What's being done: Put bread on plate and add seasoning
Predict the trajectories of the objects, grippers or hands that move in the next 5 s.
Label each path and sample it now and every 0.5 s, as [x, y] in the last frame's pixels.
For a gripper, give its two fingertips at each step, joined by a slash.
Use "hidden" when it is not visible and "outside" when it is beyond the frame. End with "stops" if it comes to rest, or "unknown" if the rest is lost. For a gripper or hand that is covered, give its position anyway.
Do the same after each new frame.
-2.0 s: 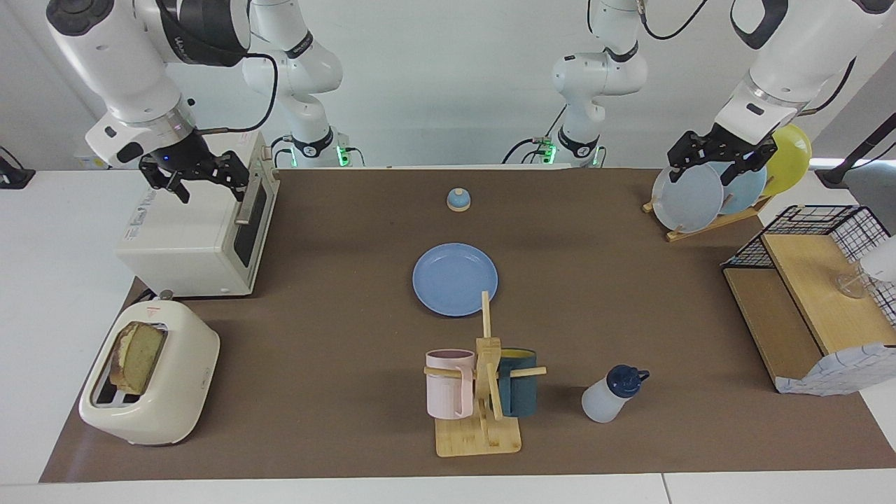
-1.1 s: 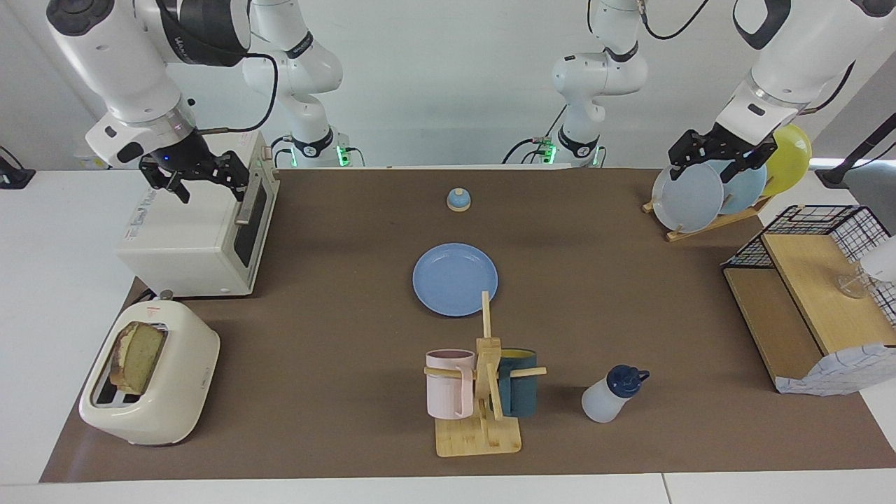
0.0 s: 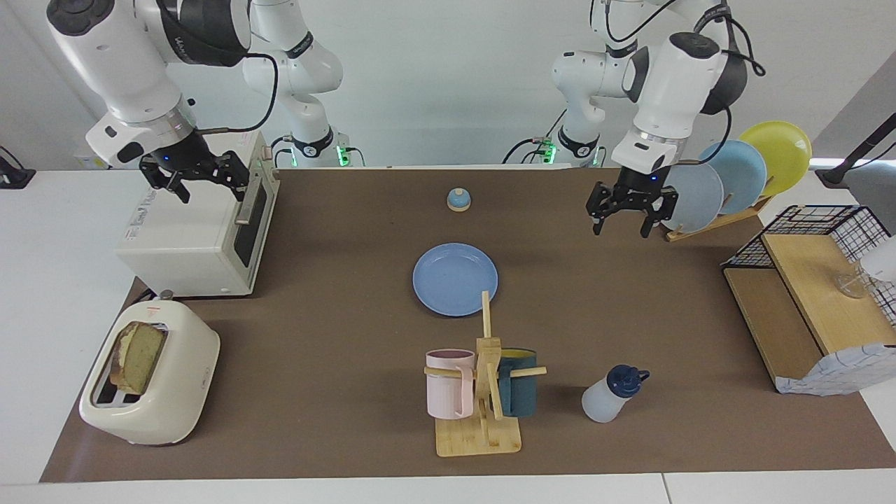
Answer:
slice of bread: [137, 361] [137, 361] [137, 361] [137, 361] [137, 361] [137, 361] [137, 361] [137, 361] [136, 360] [139, 347] [193, 339]
robot's left gripper: [600, 233]/[644, 235] [558, 271]/[599, 271] [542, 297]/[582, 296] [560, 327]/[599, 325] [571, 352]/[610, 348] [574, 374]/[613, 368] [582, 389]/[623, 380] [590, 397]/[631, 387] [593, 410]/[635, 400] [585, 411]/[627, 403] [594, 408]/[637, 400]
robot's right gripper: [189, 200]/[239, 198] [189, 200]/[239, 198] [147, 225]/[201, 226] [95, 258]/[148, 263] [79, 291]/[134, 295] [87, 319]/[141, 322] [96, 333]/[145, 336] [112, 338]/[147, 340] [127, 340]/[134, 340] [122, 324]/[127, 324] [203, 308]/[208, 307]

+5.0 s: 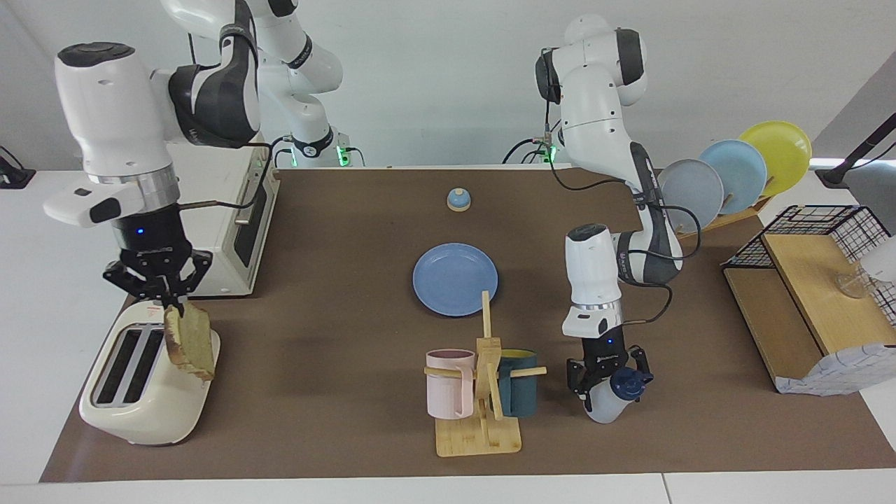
slice of bread: [189, 340] [326, 293] [423, 265] [463, 259] [459, 267] [459, 271] [459, 273] [448, 277] stops
seasoning bottle with blue cap: [613, 396] [613, 396] [616, 400] [615, 400] [619, 396] [619, 367] [608, 300] [603, 230] [580, 196] [558, 190] [549, 187]
robot's left gripper: [594, 408]/[637, 400] [589, 410]/[630, 402] [598, 415]/[633, 408] [601, 415]/[625, 411] [609, 408]/[632, 405] [604, 369]/[628, 368] [593, 307]/[617, 308] [594, 224]/[614, 234] [570, 196]/[580, 211] [553, 192]/[561, 207] [545, 191]/[553, 206]
robot's right gripper: [200, 309]/[205, 308] [339, 266]/[343, 265] [411, 245]/[415, 244] [460, 242]/[463, 241] [454, 254]/[457, 253] [456, 256]/[459, 255] [446, 258]/[449, 258] [423, 258]/[451, 253] [401, 249]/[442, 242] [418, 225]/[455, 219] [466, 170]/[505, 167]

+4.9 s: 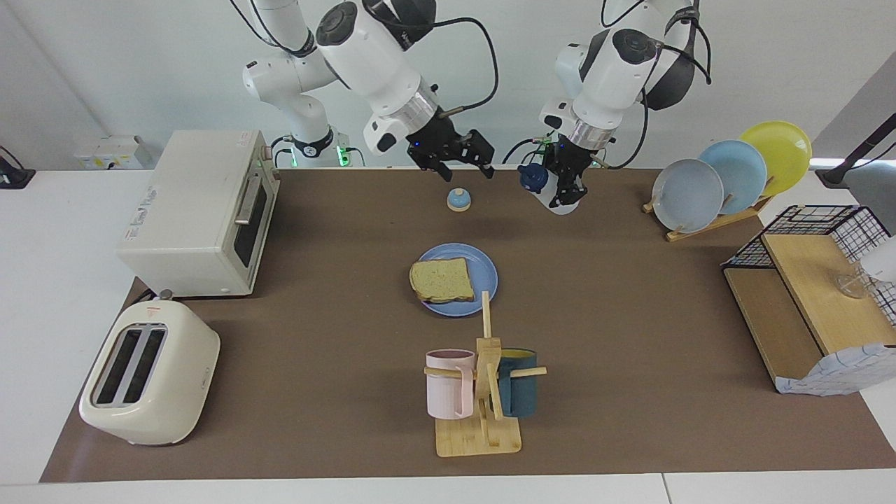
robot's right gripper: [456, 176]/[494, 173] [481, 165]/[522, 160] [495, 168]/[533, 166] [501, 162]/[532, 162] [509, 167]/[532, 168] [511, 167]/[531, 169] [513, 166]/[530, 168] [518, 167]/[527, 168] [521, 167]/[526, 168] [515, 170]/[520, 171] [505, 177]/[509, 179]

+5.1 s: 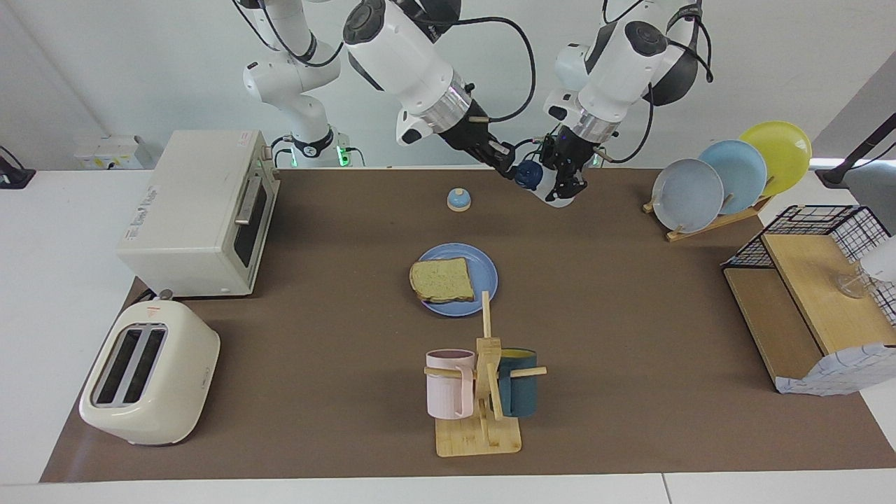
seasoning bottle with blue cap: [545, 183] [545, 182] [551, 185] [519, 207] [495, 222] [501, 225] [510, 230] [502, 224] [499, 222] [516, 245] [514, 253]
robot's left gripper: [539, 185]/[547, 200] [542, 185]/[550, 200] [544, 192]/[553, 206] [514, 214]/[523, 227] [500, 222]/[506, 233] [513, 227]/[516, 238] [531, 236]/[532, 246] [517, 225]/[514, 235] [514, 223]/[510, 233] [532, 247]/[529, 258] [516, 246]/[512, 258]
robot's right gripper: [504, 178]/[508, 179] [494, 173]/[515, 180] [422, 187]/[464, 186] [308, 203]/[356, 202] [252, 216]/[303, 216] [227, 210]/[277, 211] [205, 208]/[255, 209] [208, 207]/[258, 208] [207, 196]/[256, 197] stops

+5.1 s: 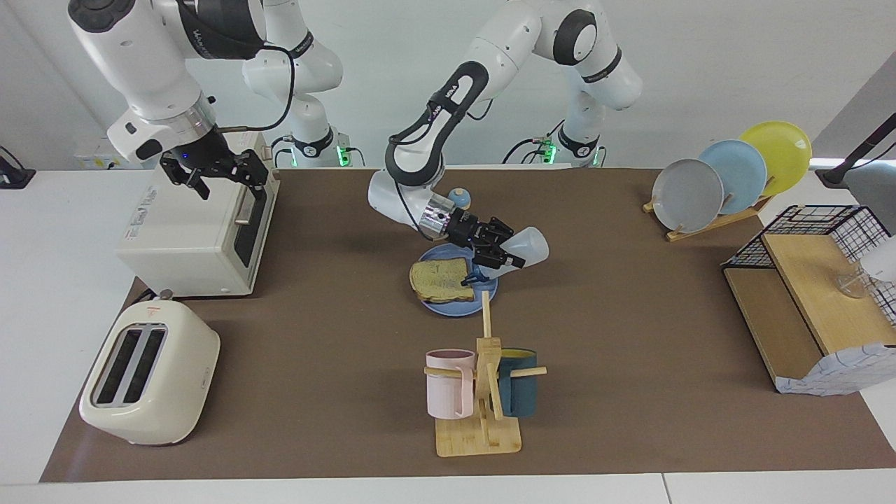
seasoning bottle with blue cap: [514, 253] [499, 243] [521, 255] [572, 265] [630, 280] [637, 307] [611, 332] [601, 345] [607, 356] stops
robot's left gripper: [512, 243]/[508, 255] [517, 246]/[513, 257] [543, 258]/[543, 268] [598, 258]/[614, 262] [618, 292]/[643, 292] [616, 322]/[639, 323] [590, 349]/[612, 350] [584, 358]/[605, 361] [595, 369]/[616, 372] stops

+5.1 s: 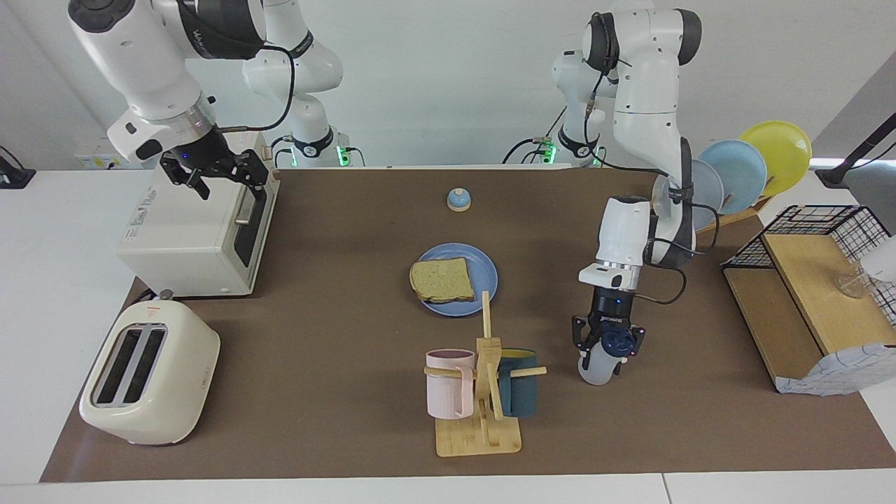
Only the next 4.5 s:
robot's left gripper: [588, 370]/[616, 374] [584, 364]/[623, 369] [587, 323]/[628, 329] [537, 276]/[579, 279] [553, 227]/[601, 224] [648, 192]/[701, 192] [693, 186]/[746, 189] [699, 177]/[754, 180] [697, 170]/[748, 174] [682, 184]/[728, 186]

